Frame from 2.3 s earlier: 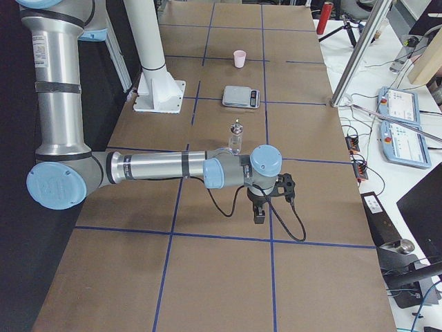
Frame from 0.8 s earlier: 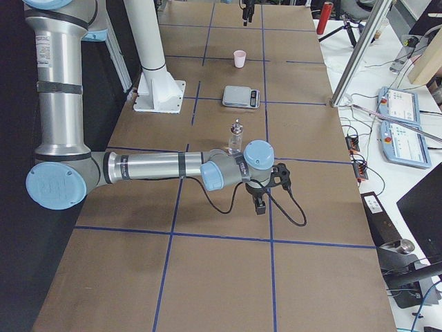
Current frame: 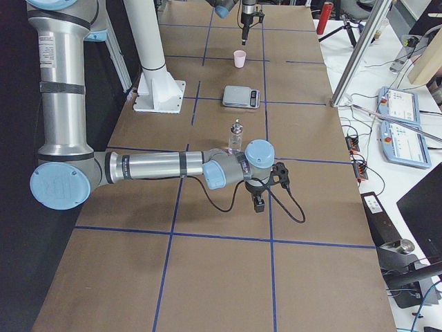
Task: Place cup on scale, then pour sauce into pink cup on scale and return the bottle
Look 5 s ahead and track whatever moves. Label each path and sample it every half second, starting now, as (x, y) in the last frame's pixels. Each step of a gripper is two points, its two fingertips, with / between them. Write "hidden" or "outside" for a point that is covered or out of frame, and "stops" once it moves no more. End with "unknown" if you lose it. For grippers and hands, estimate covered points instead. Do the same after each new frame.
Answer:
pink cup: (240, 59) (240, 59) (240, 60) (241, 64) (243, 68) (240, 74) (240, 81) (240, 84) (240, 86) stops
robot's left gripper: (243, 45)/(242, 50) (241, 51)/(239, 56) (238, 56)/(237, 58) (241, 59)/(241, 59) (244, 63)/(244, 63) (238, 73)/(238, 74) (238, 80)/(238, 81) (237, 83)/(237, 83) (237, 84)/(238, 85) (239, 77)/(240, 80) (243, 59)/(244, 61)
robot's right gripper: (251, 187)/(257, 208) (251, 186)/(256, 207) (251, 186)/(256, 208) (254, 181)/(258, 202) (256, 175)/(259, 196) (253, 173)/(257, 194) (252, 171)/(256, 191) (252, 170)/(256, 190) (251, 169)/(256, 189) (247, 156)/(251, 176) (237, 126)/(238, 145)

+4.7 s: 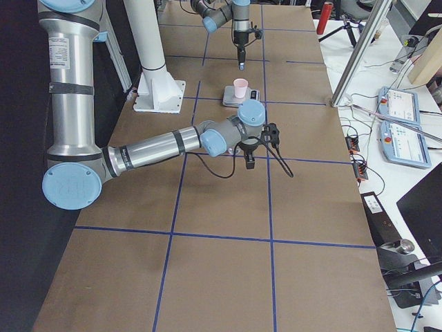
robot's left gripper: (240, 70)/(241, 72) (245, 56)/(246, 57) (252, 47)/(253, 48) (258, 34)/(258, 36) (258, 29)/(257, 32) stops
robot's right gripper: (245, 146)/(248, 165) (231, 117)/(231, 135) (216, 112)/(214, 127) (221, 117)/(217, 131) (224, 128)/(221, 142) (227, 132)/(225, 145) (226, 132)/(225, 146) (226, 133)/(225, 146) (228, 135)/(226, 148) (231, 136)/(229, 149) (233, 136)/(231, 149)

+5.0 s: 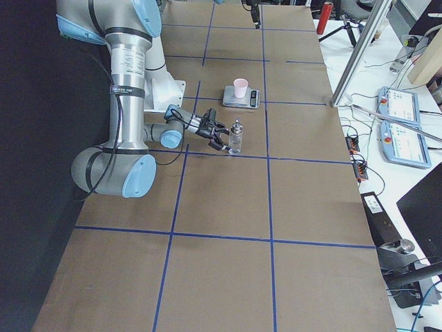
clear glass sauce bottle: (235, 138) (235, 138) (235, 138) (235, 138) (236, 135) (238, 127) (240, 118) (243, 105) (246, 96) (247, 93) (248, 92)
robot's right gripper: (232, 136)/(231, 149) (235, 136)/(234, 149) (237, 135)/(236, 148) (238, 136)/(237, 148) (239, 138)/(239, 147) (241, 131)/(242, 140) (244, 114)/(245, 122) (246, 105)/(249, 109) (247, 99)/(251, 100) (249, 98)/(253, 96) (250, 99)/(254, 94)

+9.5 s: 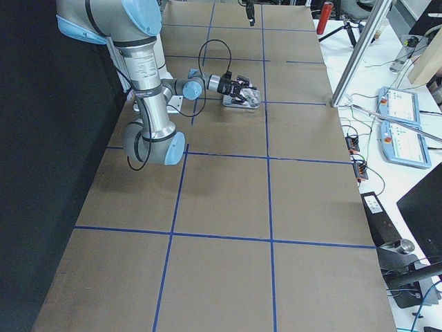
clear glass sauce bottle: (250, 95) (249, 94) (248, 94) (247, 100) (246, 108) (246, 115) (245, 124) (244, 132) (243, 136) stops
robot's left gripper: (252, 25)/(251, 28) (252, 25)/(251, 28) (252, 25)/(251, 28) (252, 25)/(251, 28) (251, 25)/(250, 28) (251, 25)/(250, 28) (256, 14)/(254, 18) (261, 5)/(258, 10) stops
robot's right gripper: (253, 101)/(257, 90) (253, 100)/(257, 91) (251, 102)/(253, 98) (249, 99)/(251, 102) (250, 100)/(249, 107) (250, 117)/(248, 126) (249, 127)/(246, 137) (248, 133)/(245, 142) (248, 136)/(244, 146) (247, 139)/(243, 148) (247, 141)/(243, 150)

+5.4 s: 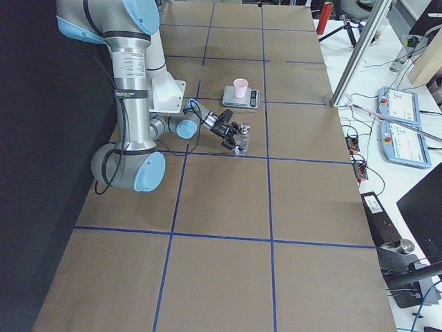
robot's left gripper: (261, 4)/(258, 9) (261, 4)/(258, 9) (261, 4)/(258, 9) (261, 4)/(258, 9) (259, 1)/(257, 5) outside outside outside outside stops
robot's right gripper: (247, 139)/(242, 150) (245, 135)/(240, 148) (236, 132)/(232, 145) (218, 132)/(215, 145) (212, 137)/(209, 150) (215, 156)/(214, 169) (225, 180)/(228, 198) (248, 182)/(255, 202) (245, 185)/(250, 206) (242, 186)/(245, 208) (236, 201)/(238, 225)

